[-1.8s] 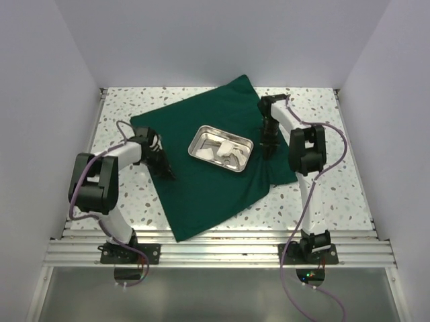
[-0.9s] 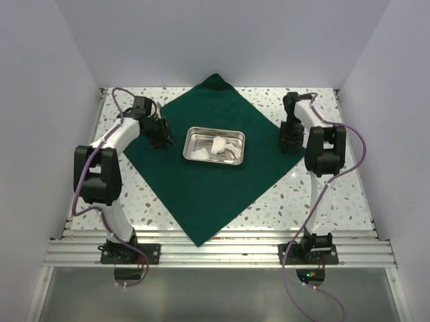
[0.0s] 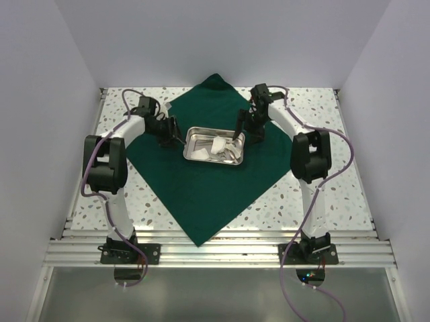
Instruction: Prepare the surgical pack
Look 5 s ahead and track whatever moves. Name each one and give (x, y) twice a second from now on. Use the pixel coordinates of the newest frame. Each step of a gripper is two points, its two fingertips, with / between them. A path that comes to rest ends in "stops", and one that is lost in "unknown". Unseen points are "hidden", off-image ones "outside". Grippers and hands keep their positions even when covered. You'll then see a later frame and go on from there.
robot's left gripper: (178, 146)/(186, 143) (180, 146)/(186, 143) (174, 149)/(185, 144) (144, 132)/(163, 125) (131, 159)/(151, 148) (141, 163)/(157, 154) (156, 153)/(166, 147) (152, 149)/(165, 143) (141, 158)/(155, 150) (129, 172)/(144, 162) (125, 174)/(139, 163)
robot's right gripper: (234, 140)/(248, 145) (230, 147)/(235, 148) (225, 146)/(238, 150) (237, 137)/(259, 136) (213, 208)/(225, 198) (224, 177)/(237, 172) (239, 153)/(247, 152) (231, 159)/(245, 154) (206, 235)/(213, 223) (202, 255)/(205, 246) (194, 249)/(197, 240)

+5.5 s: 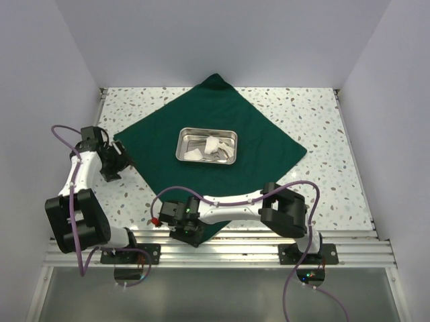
green surgical drape: (210, 156) (210, 152) (209, 142) (210, 135) stops
robot's left gripper: (121, 176)/(135, 165) (121, 177)/(135, 166) (113, 169)/(128, 158) (115, 172)/(130, 161) (113, 166)/(128, 154) (112, 159)/(127, 148) (107, 148)/(125, 134) (108, 143)/(124, 130) (107, 146)/(124, 133) (111, 144)/(126, 132) (124, 138)/(124, 137)
robot's right gripper: (195, 246)/(197, 241) (198, 232)/(198, 232) (194, 136)/(194, 136) (200, 99)/(200, 99) (214, 99)/(214, 99) (212, 104)/(213, 104) (212, 113)/(212, 113) (215, 117)/(216, 117) (211, 118)/(213, 118) (209, 118)/(212, 118) (206, 118)/(212, 118)

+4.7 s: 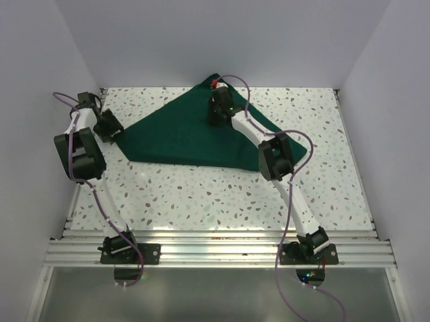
green surgical drape: (210, 133) (212, 133) (216, 132) (224, 132) (229, 131) stops
robot's left gripper: (116, 140)/(125, 133) (127, 136)/(127, 136) (149, 113)/(149, 113) (203, 115)/(203, 115) (217, 123)/(217, 123) (221, 128)/(221, 128) (221, 129)/(221, 129) (214, 135)/(228, 130) (180, 129)/(194, 126) (170, 141)/(184, 138) (159, 141)/(171, 136)
robot's right gripper: (208, 118)/(213, 118) (204, 118)/(211, 118) (206, 118)/(213, 121) (208, 119)/(215, 124) (210, 120)/(216, 125) (210, 119)/(217, 126) (224, 111)/(234, 122) (250, 105)/(262, 115) (301, 145)/(314, 154) (302, 149)/(312, 156) (303, 152)/(303, 152)

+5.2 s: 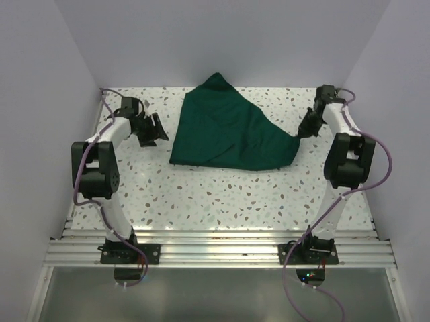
green surgical drape: (227, 130) (206, 125) (205, 125) (205, 125) (204, 125) (202, 125) stops
robot's left gripper: (157, 144)/(168, 139) (161, 148)/(171, 141) (162, 147)/(172, 141) (163, 146)/(172, 140) (163, 147)/(173, 140) (160, 148)/(171, 140) (151, 141)/(162, 133) (154, 144)/(164, 135) (154, 141)/(164, 132) (166, 120)/(166, 120) (181, 110)/(181, 110)
robot's right gripper: (298, 137)/(298, 137) (204, 98)/(204, 98) (185, 117)/(185, 117) (182, 127)/(182, 127) (176, 132)/(176, 132) (174, 136)/(176, 136) (174, 139)/(174, 139) (173, 140)/(173, 140) (168, 136)/(177, 137) (224, 98)/(224, 98) (220, 112)/(220, 112)

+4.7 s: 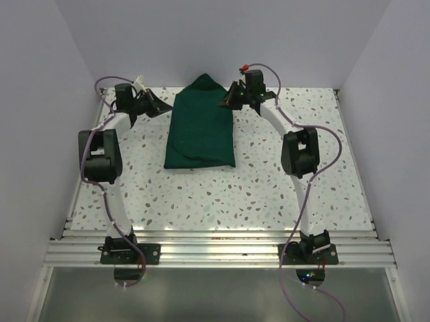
green surgical drape: (200, 125) (200, 125) (201, 130) (202, 139) stops
robot's left gripper: (172, 108)/(172, 108) (184, 112)/(184, 112) (179, 121)/(179, 121) (177, 133)/(177, 133) (175, 126)/(175, 126) (176, 142)/(176, 142) (170, 135)/(172, 133) (171, 142)/(174, 139) (168, 139)/(171, 136) (172, 122)/(174, 118) (174, 116)/(176, 113)
robot's right gripper: (219, 105)/(219, 105) (221, 116)/(221, 116) (222, 122)/(222, 122) (225, 134)/(225, 134) (224, 119)/(224, 119) (225, 131)/(225, 131) (226, 136)/(226, 136) (227, 134)/(227, 134) (227, 136)/(227, 136) (217, 117)/(217, 117) (218, 115)/(218, 115)

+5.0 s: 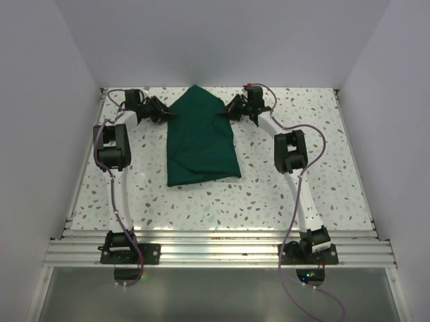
green surgical drape: (201, 138) (201, 138) (201, 138) (201, 138) (201, 138) (201, 139) (202, 139) (202, 148) (204, 164) (205, 170) (206, 172)
robot's left gripper: (174, 116)/(176, 113) (172, 111)/(174, 107) (161, 101)/(169, 94) (168, 110)/(177, 104) (170, 109)/(175, 106) (175, 106)/(175, 106) (173, 106)/(173, 106) (172, 121)/(172, 121) (174, 154)/(174, 154) (173, 170)/(173, 170) (168, 175)/(175, 172)
robot's right gripper: (218, 114)/(218, 114) (222, 110)/(223, 111) (228, 102)/(234, 107) (220, 103)/(226, 107) (219, 105)/(223, 107) (219, 106)/(219, 106) (219, 96)/(219, 96) (226, 117)/(226, 117) (233, 142)/(233, 142) (236, 161)/(236, 161) (236, 164)/(245, 168)

